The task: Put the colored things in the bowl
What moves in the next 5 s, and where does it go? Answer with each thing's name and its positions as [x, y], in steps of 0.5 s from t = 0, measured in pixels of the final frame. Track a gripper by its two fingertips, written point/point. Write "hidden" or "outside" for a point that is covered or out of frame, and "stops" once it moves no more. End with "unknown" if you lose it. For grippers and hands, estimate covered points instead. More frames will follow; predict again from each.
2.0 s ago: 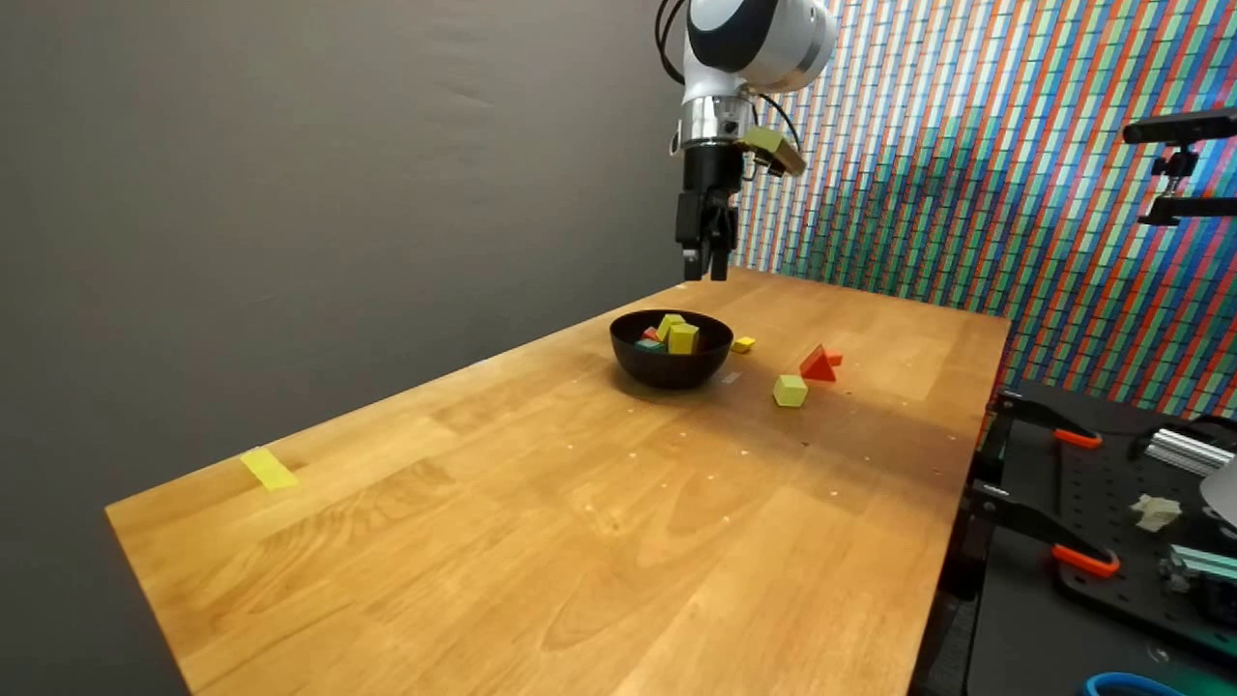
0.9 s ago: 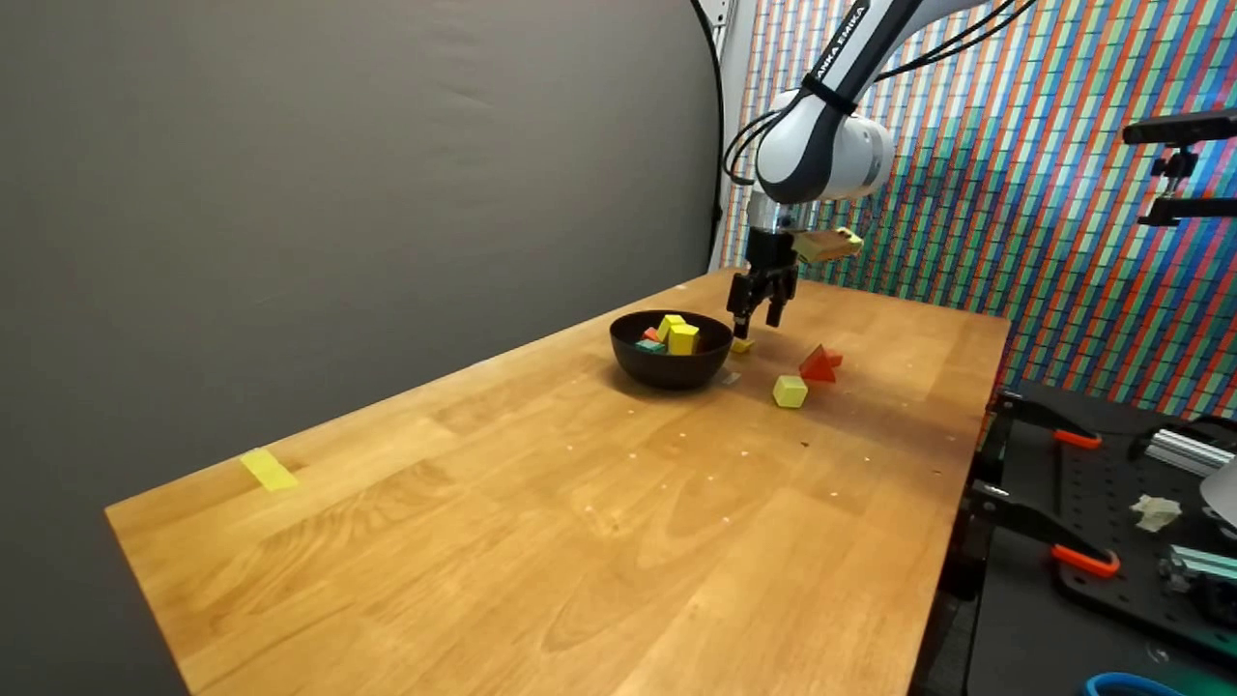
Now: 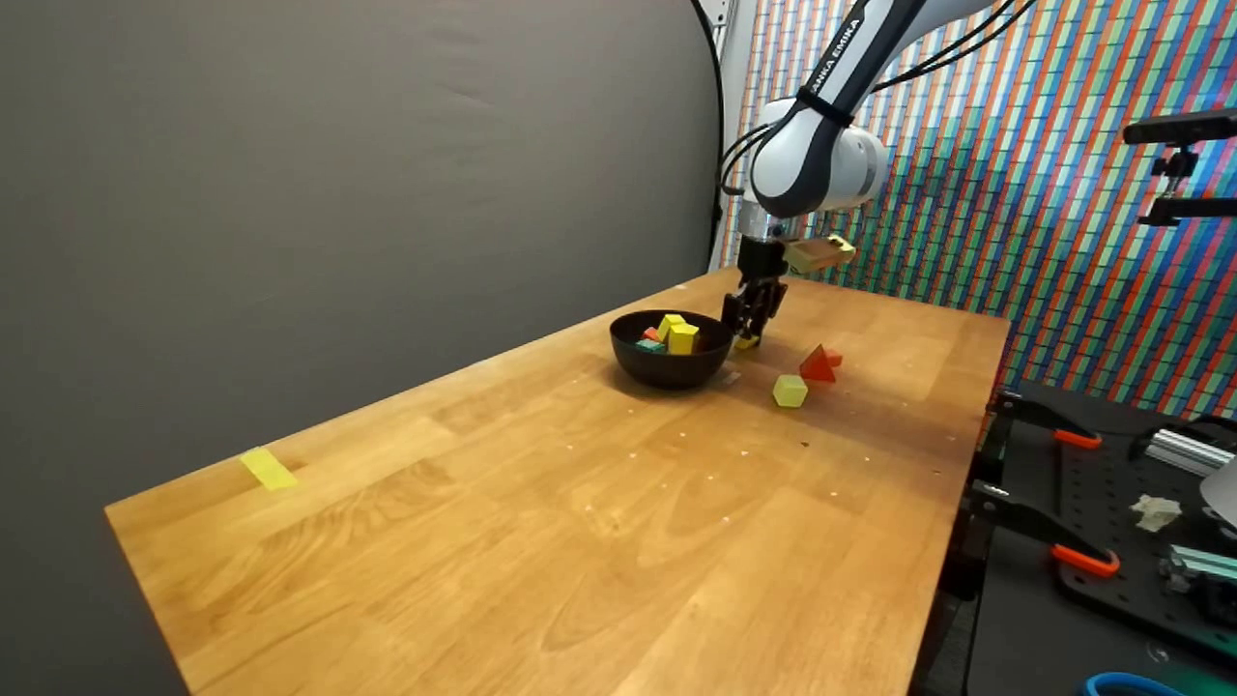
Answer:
small yellow block: [746, 342] [738, 342] [735, 342] [735, 342] [736, 342] [730, 327] [699, 265] [675, 276] hidden hidden hidden
gripper: [752, 345]/[743, 350] [746, 336]/[743, 337] [755, 314]/[737, 321] [746, 319]/[720, 326] [743, 348]/[728, 352] [736, 338]/[724, 341] [706, 248]/[696, 250] [678, 265]/[671, 264] [701, 285]/[682, 283] [781, 286]/[754, 290] [792, 324]/[763, 331]

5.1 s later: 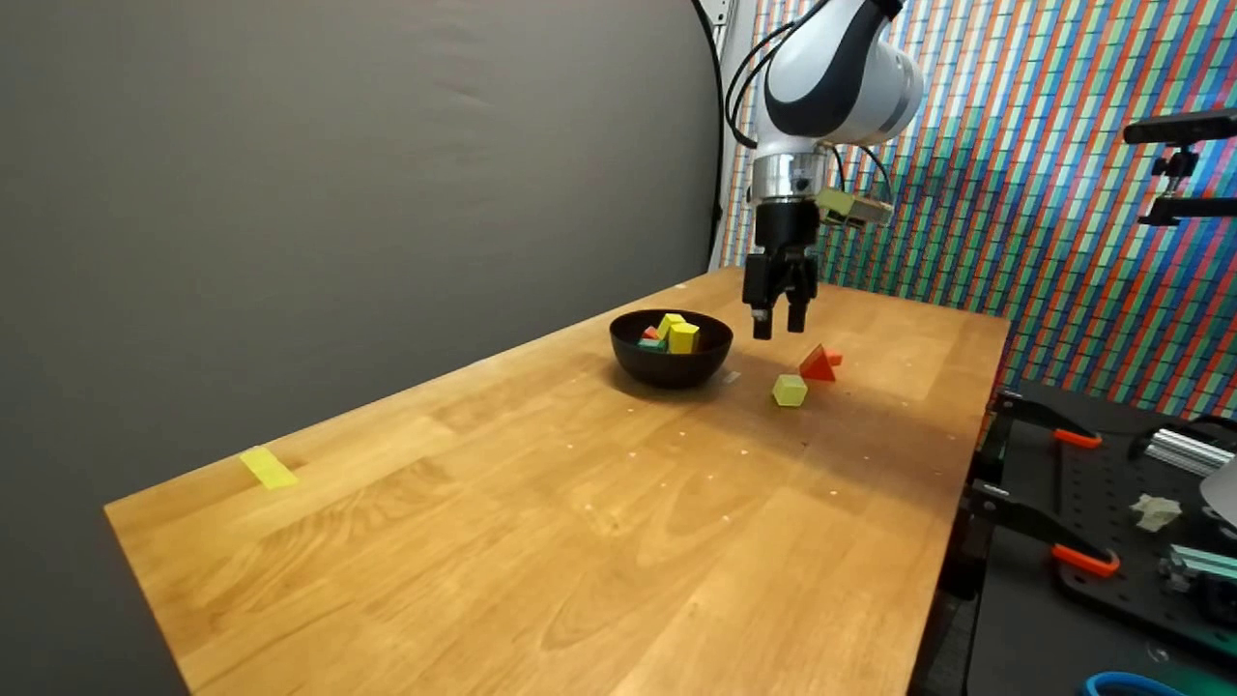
yellow-green faceted block: [789, 391] [789, 391] [785, 394] [755, 374] [701, 301] [649, 273] [609, 311] [625, 326] [644, 336] [673, 335] [682, 334]
black bowl: [671, 348] [671, 348] [671, 348] [671, 348] [646, 342] [646, 342] [646, 342] [647, 343] [656, 343] [689, 337] [700, 334]
gripper: [795, 333]/[765, 341] [806, 387]/[769, 398] [805, 400]/[770, 410] [765, 386]/[750, 390] [701, 299]/[687, 303] [647, 270]/[633, 273] [607, 321]/[593, 324] [619, 334]/[606, 336] [661, 339]/[638, 343] [710, 318]/[676, 327] [768, 276]/[729, 282]

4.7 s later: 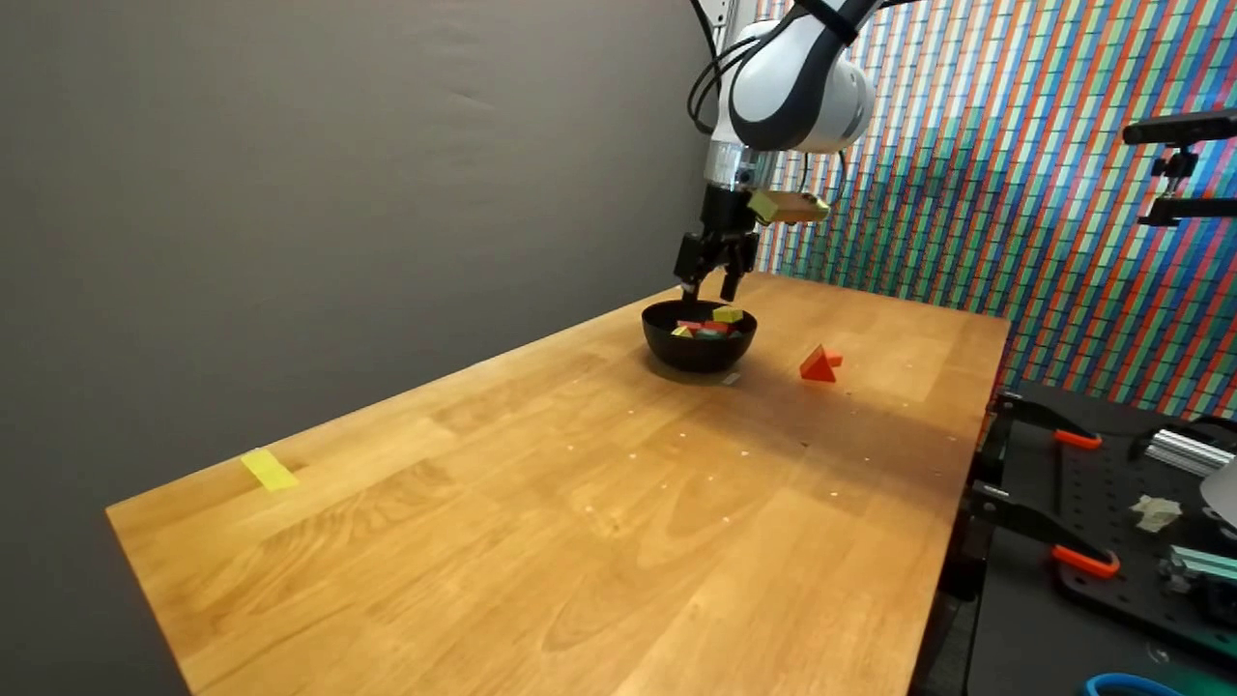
gripper: [724, 302]/[689, 310] [807, 280]/[767, 289] [863, 306]/[828, 327] [839, 334]/[805, 346] [814, 362]/[789, 377] [814, 361]/[807, 367] [841, 346]/[828, 359] [841, 351]/[814, 371] [844, 347]/[813, 364] [865, 344]/[829, 360] [850, 363]/[826, 373]

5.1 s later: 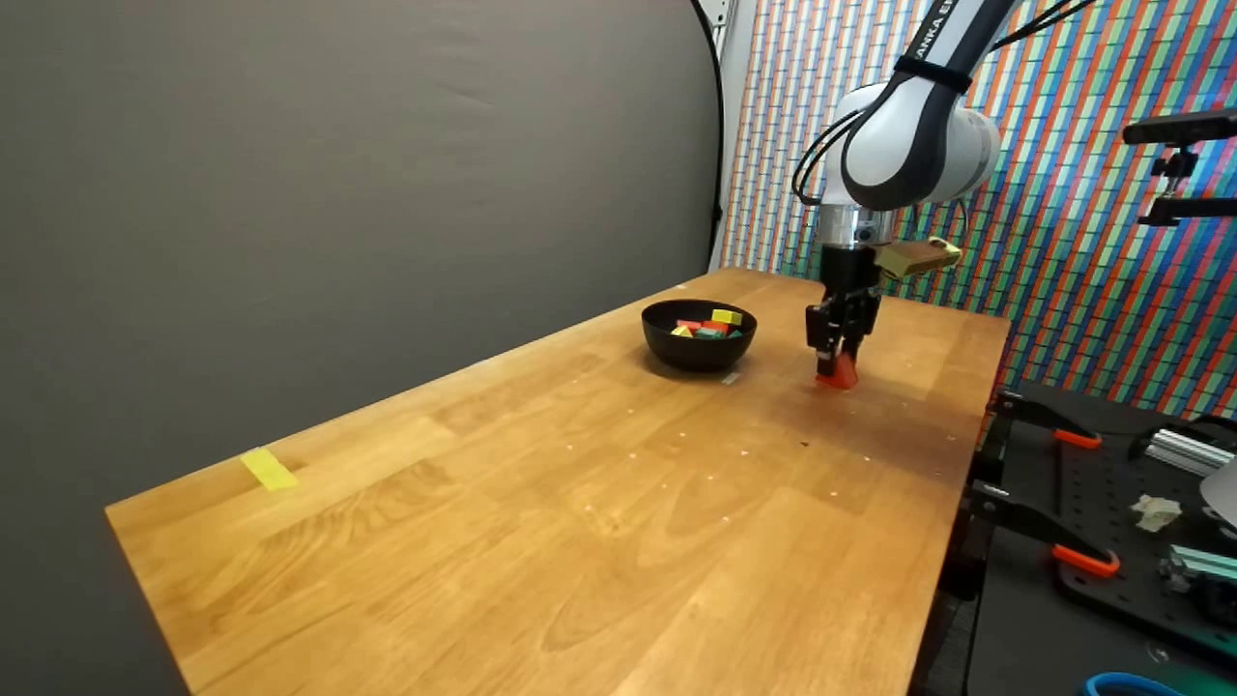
red pyramid block: [837, 371] [820, 349] [748, 278] [680, 258] [655, 282] [662, 311] [665, 327] stops
gripper: [846, 366]/[825, 375] [836, 349]/[822, 356] [784, 257]/[770, 263] [671, 255]/[656, 257] [656, 285]/[641, 288] [677, 286]/[660, 294] [692, 286]/[667, 298] [783, 264]/[759, 281] [832, 262]/[806, 277] [846, 312]/[813, 326] [850, 324]/[805, 325]

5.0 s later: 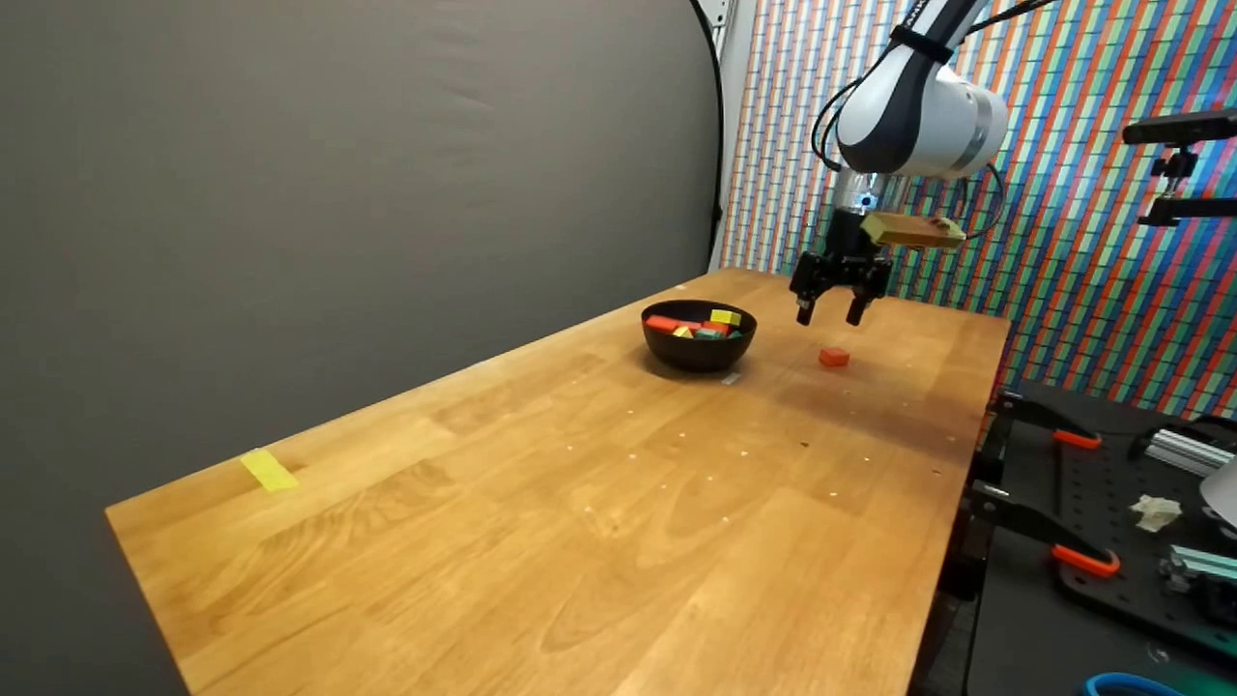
small red-orange block: [833, 358] [833, 358] [825, 357] [816, 356] [812, 356] [813, 354] [815, 351] [805, 327] [752, 277] [707, 290] [696, 319]
gripper: [850, 324]/[805, 325] [870, 347]/[825, 345] [856, 359]/[833, 360] [833, 352]/[830, 353] [835, 345]/[821, 348] [833, 333]/[803, 341] [823, 351]/[803, 364] [810, 339]/[800, 347] [756, 258]/[746, 265] [693, 296]/[683, 301] [698, 299]/[681, 307]

